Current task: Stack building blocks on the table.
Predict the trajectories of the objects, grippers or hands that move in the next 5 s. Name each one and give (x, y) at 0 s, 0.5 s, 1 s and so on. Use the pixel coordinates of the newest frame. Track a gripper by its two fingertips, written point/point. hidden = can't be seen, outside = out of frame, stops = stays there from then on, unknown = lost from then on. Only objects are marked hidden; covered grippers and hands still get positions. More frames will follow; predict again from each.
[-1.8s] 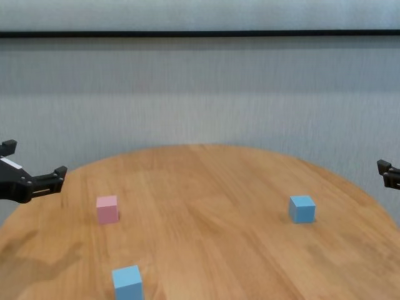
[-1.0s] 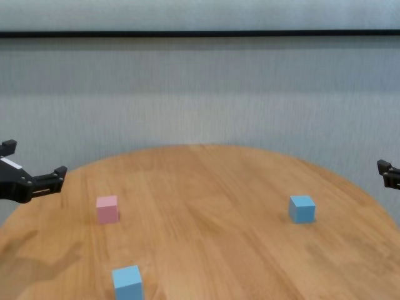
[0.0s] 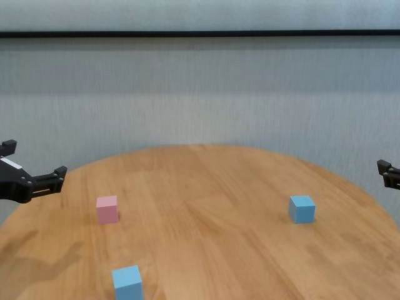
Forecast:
light blue cube: (128, 286) (128, 286) (128, 286) (128, 286) (128, 286) (128, 286) (128, 286) (128, 286) (128, 286) (129, 281) (130, 273)
robot's left gripper: (14, 137)/(61, 162) (25, 150)/(67, 178) (57, 174)/(88, 209) (88, 195)/(109, 238) (104, 220)/(120, 266) (116, 238)/(128, 284) (124, 244)/(136, 289) (126, 251)/(138, 294) (127, 256)/(138, 296) (128, 260)/(138, 291) (130, 262)/(135, 282)

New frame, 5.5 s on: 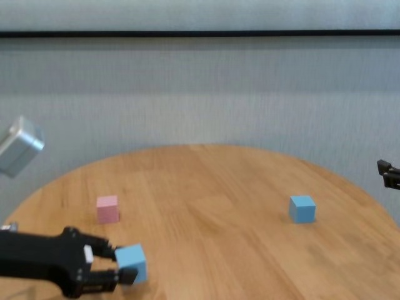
light blue cube: (131, 264) (165, 244) (187, 240) (198, 247) (196, 252) stops
robot's left gripper: (140, 246)/(145, 262) (169, 227)/(175, 243) (189, 226)/(194, 240) (197, 230)/(202, 246) (198, 227)/(205, 248) (190, 199)/(203, 230) (133, 150)/(161, 176) (72, 131)/(109, 153) (69, 131)/(107, 154) (74, 133)/(111, 155) (76, 133)/(113, 155)
robot's right gripper: (376, 163)/outside (376, 163)/outside (376, 163)/outside (376, 163)/outside (376, 163)/outside (376, 163)/outside (376, 163)/outside (373, 163)/outside (363, 173)/outside (338, 197)/(387, 193) (310, 203)/(361, 201)

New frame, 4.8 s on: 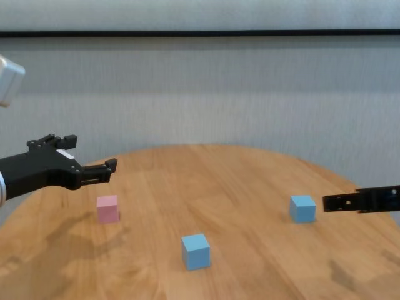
light blue cube: (302, 209) (302, 209) (302, 209) (302, 209) (302, 209) (302, 209) (302, 209) (302, 209) (302, 209) (301, 208) (299, 199)
robot's right gripper: (321, 203)/(371, 201) (298, 203)/(348, 200) (287, 201)/(336, 199) (281, 203)/(328, 202) (278, 204)/(324, 203) (277, 201)/(322, 200) (277, 201)/(322, 200) (278, 202)/(323, 201) (281, 202)/(319, 201) (288, 202)/(312, 202) (290, 197)/(307, 197)

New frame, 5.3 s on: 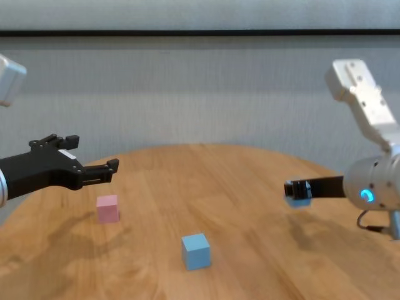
light blue cube: (298, 193) (261, 192) (224, 213) (205, 225) (200, 227) (197, 228) (195, 232) stops
robot's right gripper: (281, 186)/(298, 185) (246, 188)/(263, 184) (210, 210)/(227, 203) (192, 223)/(209, 216) (187, 224)/(203, 217) (184, 226)/(200, 219) (181, 228)/(197, 221) (179, 229)/(196, 222) (175, 230)/(199, 220) (174, 207)/(212, 193) (216, 117)/(261, 109)

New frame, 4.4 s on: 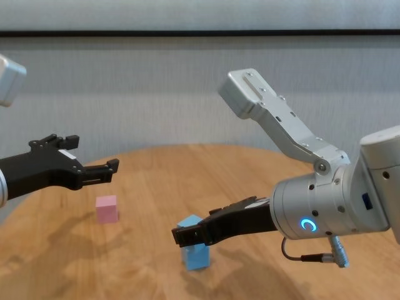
robot's left gripper: (78, 133)/(114, 155) (78, 133)/(114, 155) (78, 133)/(114, 155) (83, 136)/(120, 156) (89, 153)/(127, 166) (87, 167)/(127, 178) (88, 176)/(129, 184) (91, 182)/(133, 189) (86, 185)/(128, 192) (87, 193)/(130, 198) (86, 196)/(130, 202)
robot's right gripper: (173, 221)/(206, 207) (196, 147)/(240, 137) (260, 76)/(307, 69) (282, 69)/(330, 62) (279, 69)/(327, 62) stops

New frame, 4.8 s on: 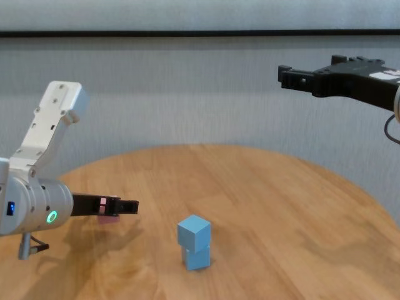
pink cube: (107, 209) (107, 209) (107, 209) (107, 209) (112, 211) (115, 212) (115, 212) (113, 209) (124, 190) (163, 178) (181, 187)
robot's left gripper: (87, 195)/(130, 201) (88, 196)/(131, 202) (92, 196)/(134, 201) (95, 197)/(136, 202) (101, 198)/(132, 202) (106, 198)/(125, 201) (120, 192)/(136, 196) (121, 187)/(135, 195) (130, 167)/(142, 177) (170, 157)/(181, 167) (193, 169)/(202, 181)

